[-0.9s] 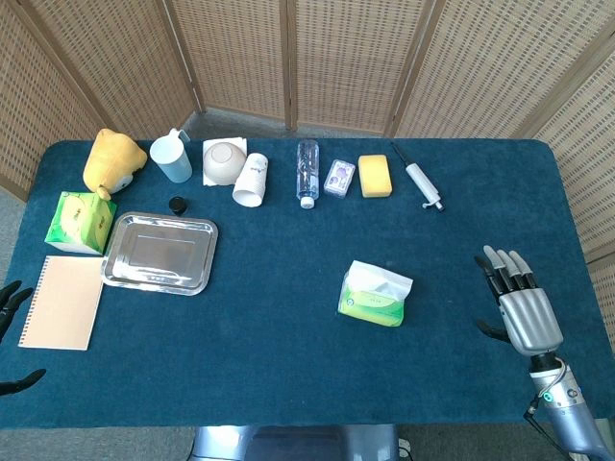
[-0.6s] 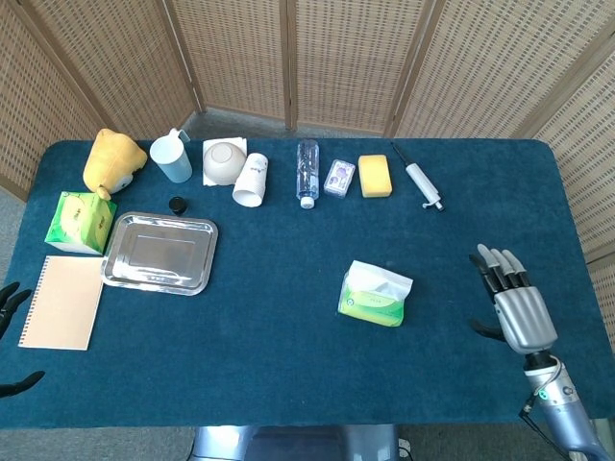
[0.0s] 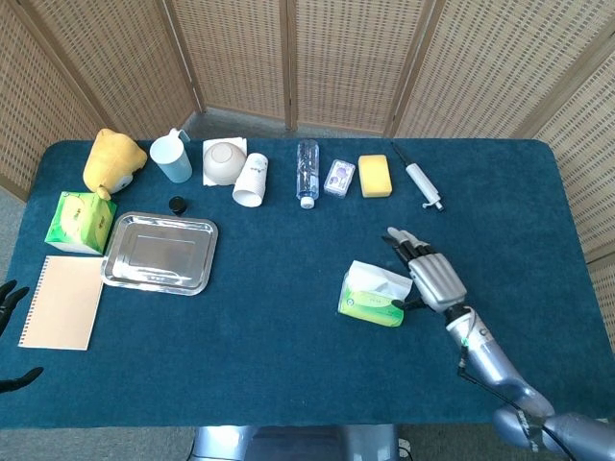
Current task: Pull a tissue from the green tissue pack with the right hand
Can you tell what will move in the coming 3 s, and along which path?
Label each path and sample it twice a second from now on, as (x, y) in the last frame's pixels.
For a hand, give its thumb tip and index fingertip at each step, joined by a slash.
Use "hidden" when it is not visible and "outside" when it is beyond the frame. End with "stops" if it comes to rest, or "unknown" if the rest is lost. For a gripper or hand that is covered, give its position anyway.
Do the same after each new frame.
white tissue: (380, 279) (377, 277) (369, 271) (316, 310) (281, 343) (285, 352) (303, 351)
green tissue pack: (372, 299) (372, 296) (377, 287) stops
right robot hand: (392, 302)/(381, 236) (381, 284)/(384, 270) (379, 282)/(383, 273) (331, 324)/(331, 313) (298, 353)/(295, 342) (301, 351)/(271, 301) (359, 323)/(329, 262)

